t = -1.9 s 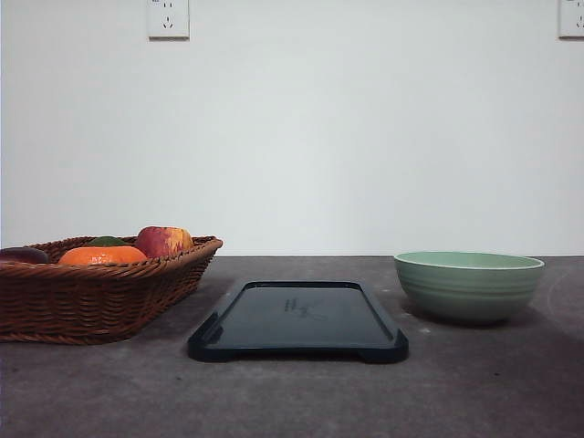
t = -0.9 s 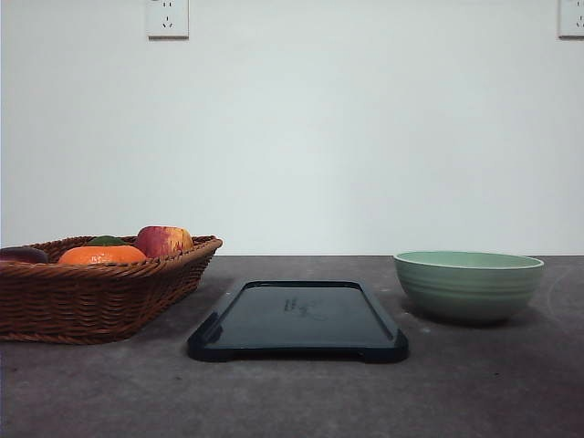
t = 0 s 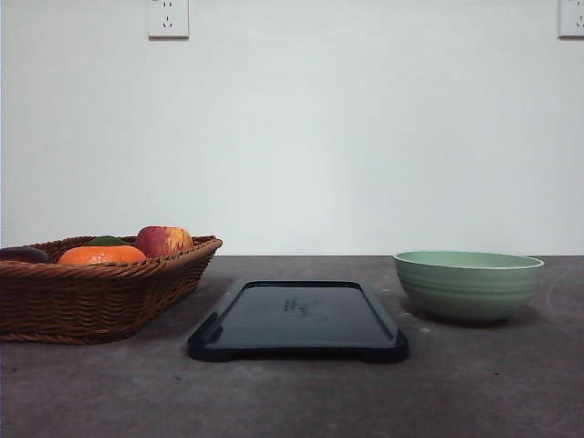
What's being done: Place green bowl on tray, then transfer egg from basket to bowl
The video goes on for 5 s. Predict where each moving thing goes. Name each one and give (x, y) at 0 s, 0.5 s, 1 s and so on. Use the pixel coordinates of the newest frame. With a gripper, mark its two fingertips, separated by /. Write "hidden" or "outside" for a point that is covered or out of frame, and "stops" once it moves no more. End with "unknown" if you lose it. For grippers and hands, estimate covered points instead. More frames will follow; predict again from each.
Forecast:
green bowl: (469, 287) (469, 287) (469, 287) (469, 287) (469, 287) (469, 287) (472, 286) (425, 256) (349, 231) (295, 247) (293, 275)
robot's left gripper: outside outside outside/(10, 60) outside/(18, 57) outside/(22, 55) stops
robot's right gripper: outside (546, 96)/(546, 96) (553, 124)/outside (546, 208)/(582, 216) (505, 239)/(532, 245) (515, 270)/(529, 272) (531, 280)/(532, 280) (486, 227)/(487, 227) (387, 213)/(388, 214) (343, 245)/(344, 245) (338, 255)/(355, 260)

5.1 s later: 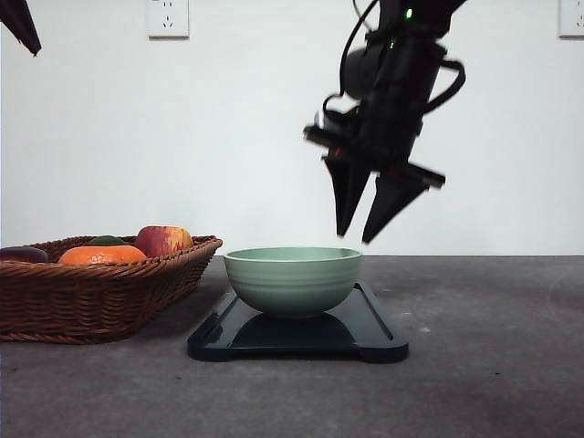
brown egg: hidden hidden hidden hidden hidden hidden hidden hidden hidden (127, 244) (183, 204)
robot's left gripper: outside/(26, 57) outside/(27, 60) (6, 100)/(56, 79) (55, 167)/(103, 152) (88, 227)/(132, 219) (94, 257)/(137, 255) (96, 279)/(138, 277) (108, 285)/(127, 284) (110, 275)/(124, 275) (113, 248)/(128, 247) (176, 131)/(189, 129)
robot's right gripper: (338, 243)/(355, 248) (378, 195)/(396, 198) (460, 182)/(479, 186) (496, 111)/(516, 117) (496, 111)/(516, 117) (496, 111)/(516, 117) (496, 111)/(516, 117) (496, 111)/(516, 117) (496, 111)/(516, 117) (499, 115)/(519, 121) (499, 115)/(519, 121)

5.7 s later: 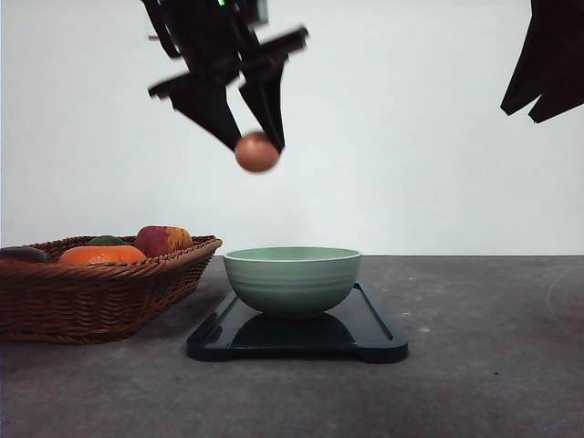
brown egg: (257, 152) hidden hidden (292, 274) hidden hidden hidden hidden hidden hidden hidden
robot's left gripper: (263, 158)/(277, 154) (282, 237)/(296, 236) (291, 289)/(306, 289) (296, 284)/(313, 284) (294, 292)/(311, 292) (287, 295)/(315, 294) (287, 223)/(322, 217) (245, 128)/(279, 117) (74, 155)/(114, 145) outside outside
robot's right gripper: (499, 115)/(519, 121) (499, 115)/(520, 121) (500, 115)/(520, 121) (502, 118)/(522, 124) (503, 119)/(523, 125) (505, 122)/(526, 128) (510, 127)/(530, 133) (510, 127)/(530, 132) (508, 125)/(528, 130) (506, 120)/(511, 122) (503, 115)/(505, 116)

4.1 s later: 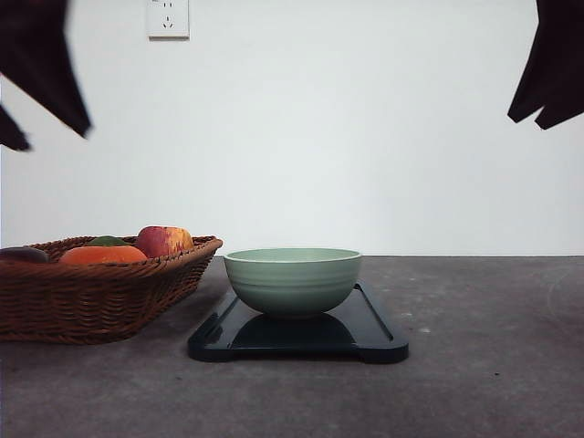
robot's left gripper: (34, 149)/(76, 138) outside outside outside outside stops
robot's right gripper: (505, 122)/(525, 128) (505, 117)/(506, 117) (503, 115)/(505, 116) (503, 115)/(505, 116) (503, 115)/(504, 115) (502, 114)/(504, 115) (582, 113)/(582, 113) outside outside stops

